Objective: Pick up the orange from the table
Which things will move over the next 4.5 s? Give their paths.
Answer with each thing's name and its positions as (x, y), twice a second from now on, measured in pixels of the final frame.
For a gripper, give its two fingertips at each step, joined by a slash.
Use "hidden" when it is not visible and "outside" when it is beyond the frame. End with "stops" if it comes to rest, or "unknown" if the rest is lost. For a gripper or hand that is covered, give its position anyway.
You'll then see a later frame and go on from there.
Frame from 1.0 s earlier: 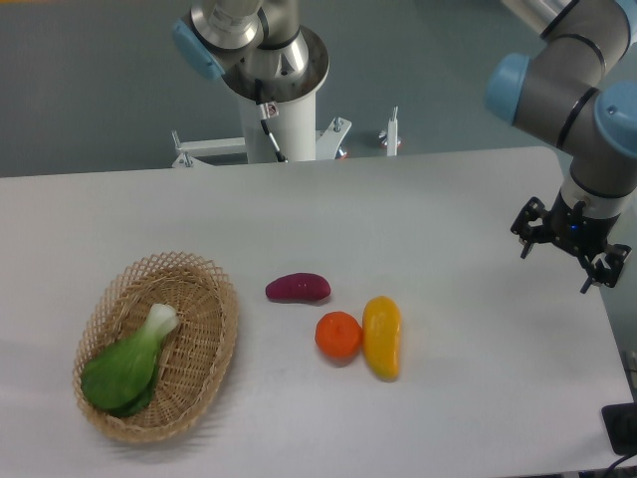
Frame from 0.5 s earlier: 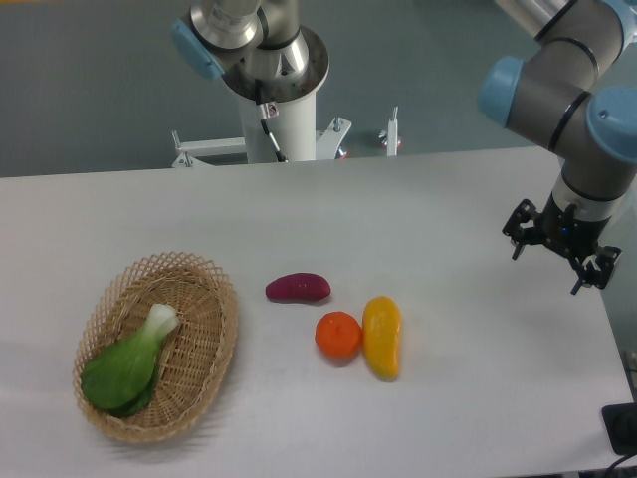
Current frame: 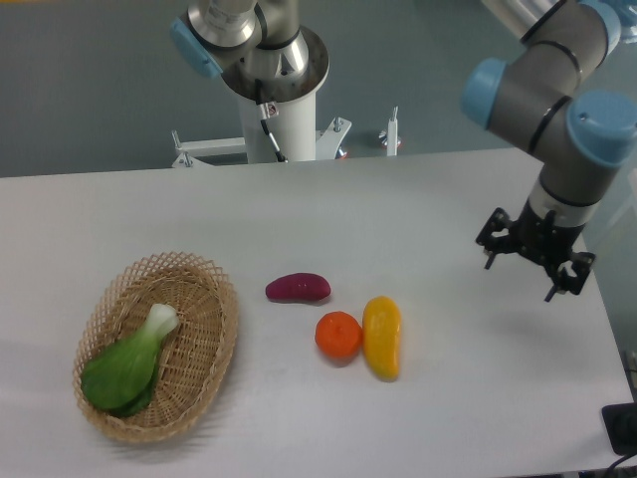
orange: (338, 336) (338, 336) (338, 336) (338, 336) (338, 336) (338, 336) (339, 337) (352, 340) (392, 338) (437, 329)
gripper: (552, 293)/(496, 264) (483, 313)/(426, 288) (427, 341)/(373, 315) (380, 337)/(333, 307) (364, 346)/(320, 315) (355, 350)/(313, 319) (351, 353)/(319, 329) (360, 355)/(332, 335) (404, 353)/(372, 334) (469, 339)/(434, 320)

